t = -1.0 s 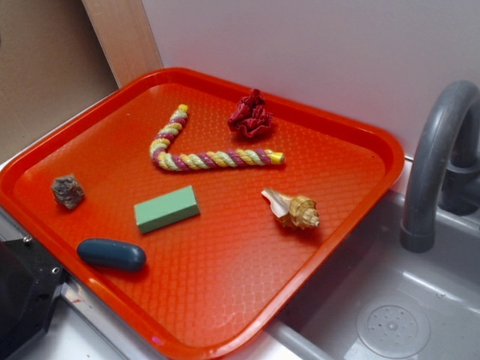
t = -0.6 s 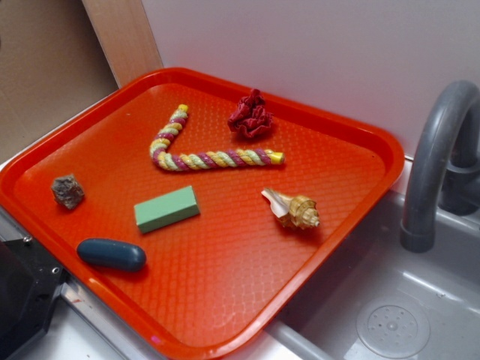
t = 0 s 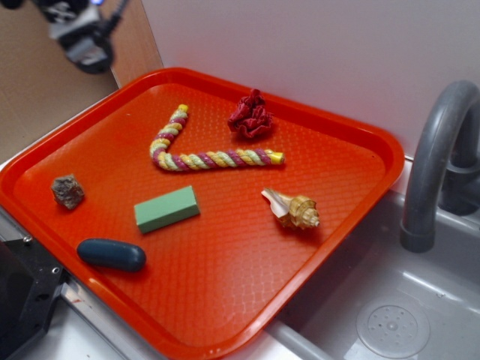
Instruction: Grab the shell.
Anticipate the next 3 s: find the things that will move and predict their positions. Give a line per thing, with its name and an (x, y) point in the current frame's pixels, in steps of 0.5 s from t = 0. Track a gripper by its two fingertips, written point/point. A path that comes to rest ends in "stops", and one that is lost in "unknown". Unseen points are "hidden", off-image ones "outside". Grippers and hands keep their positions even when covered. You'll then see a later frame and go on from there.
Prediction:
tan spiral seashell: (294, 209) (294, 209) (294, 209) (295, 210) (295, 211) (206, 124) (117, 36)
robot gripper: (97, 65)/(97, 2) (190, 118)/(217, 48) (238, 199)/(272, 145) (267, 234)/(298, 190) (285, 238)/(304, 202) outside outside

